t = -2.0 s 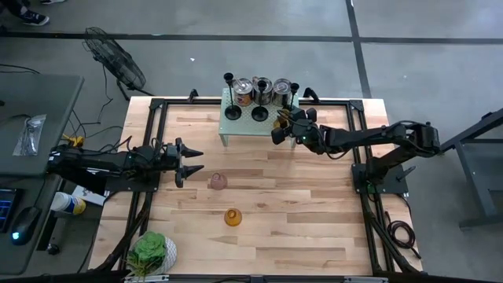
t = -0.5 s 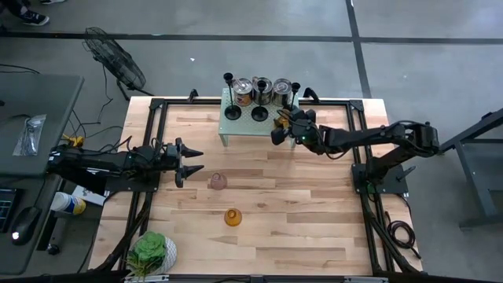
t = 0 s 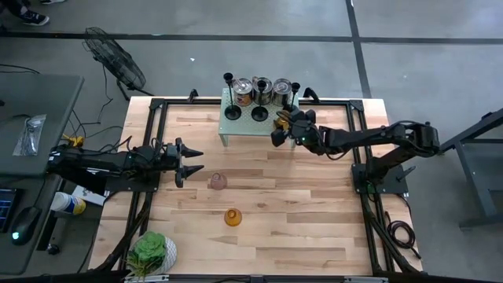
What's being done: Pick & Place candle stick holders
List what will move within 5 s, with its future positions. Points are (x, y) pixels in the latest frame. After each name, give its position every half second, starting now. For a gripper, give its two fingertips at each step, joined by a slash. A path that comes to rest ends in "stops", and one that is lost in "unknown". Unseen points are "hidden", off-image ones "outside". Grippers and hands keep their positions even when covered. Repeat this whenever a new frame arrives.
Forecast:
robot's right gripper: (274, 121)/(285, 114) (276, 117)/(287, 111) (276, 117)/(288, 111) (276, 120)/(287, 114) (276, 124)/(287, 117) (278, 123)/(293, 114) (278, 122)/(293, 114) (282, 134)/(296, 124) (295, 164)/(302, 151) (303, 173)/(304, 163) (310, 172)/(310, 172)

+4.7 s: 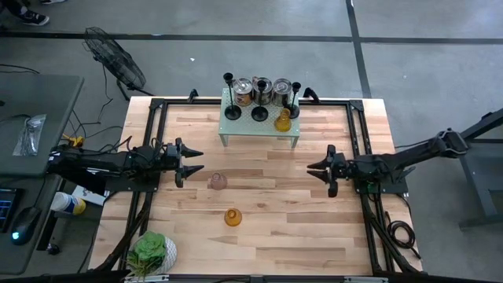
robot's left gripper: (204, 155)/(204, 166) (204, 155)/(204, 166) (204, 155)/(204, 166) (204, 155)/(204, 166) (204, 155)/(204, 166) (204, 155)/(204, 166) (204, 155)/(204, 166) (204, 158)/(204, 170) (204, 163)/(203, 175) (204, 169)/(203, 181) (206, 167)/(205, 180)

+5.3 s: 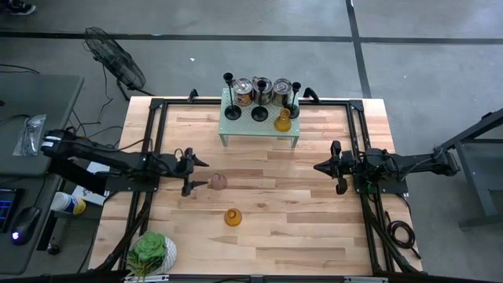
pink glass candle holder: (219, 182) (219, 182) (219, 182) (219, 182) (219, 182) (219, 182) (219, 182) (219, 182) (221, 179) (225, 174) (229, 170)
robot's left gripper: (209, 166)/(209, 181) (213, 171)/(212, 187) (219, 170)/(219, 186) (220, 169)/(221, 185) (221, 170)/(222, 183) (221, 172)/(222, 182) (221, 173)/(222, 181) (221, 174)/(221, 180) (221, 174)/(222, 180) (225, 173)/(226, 179) (235, 165)/(236, 171)

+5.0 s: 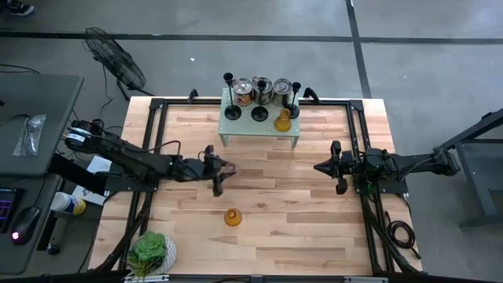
pink glass candle holder: (229, 170) (239, 143) (255, 124) (253, 122) stops
robot's left gripper: (235, 165)/(236, 171) (241, 135)/(245, 140) (256, 118)/(262, 123) (254, 113)/(260, 117) (250, 113)/(256, 116) stops

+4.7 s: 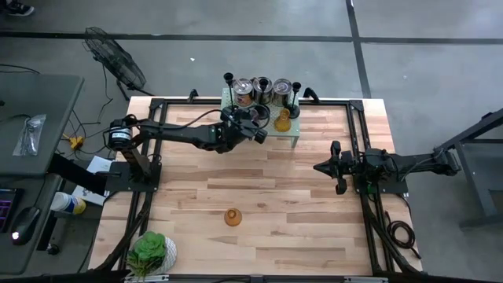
robot's left gripper: (250, 113)/(256, 116) (250, 112)/(256, 116) (250, 112)/(256, 116) (247, 111)/(258, 118) (245, 108)/(257, 118) (227, 126)/(238, 138) (226, 176)/(225, 193) (228, 199)/(221, 214) (232, 207)/(225, 222) (238, 208)/(231, 223) (240, 208)/(234, 223)

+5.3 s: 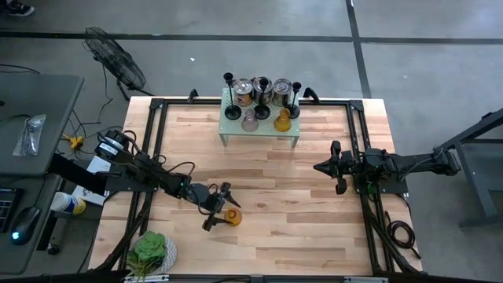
amber glass candle holder: (233, 217) (233, 216) (233, 215) (234, 202) (234, 188) (234, 170) (231, 147) (227, 130) (226, 123) (228, 121) (230, 120)
robot's left gripper: (240, 208)/(234, 223) (239, 209)/(235, 220) (238, 211)/(236, 218) (240, 206)/(238, 213) (241, 187)/(242, 194) (236, 164)/(239, 170) (231, 135)/(236, 140) (226, 119)/(232, 123) (224, 114)/(230, 117) (225, 111)/(231, 114) (228, 111)/(234, 114)

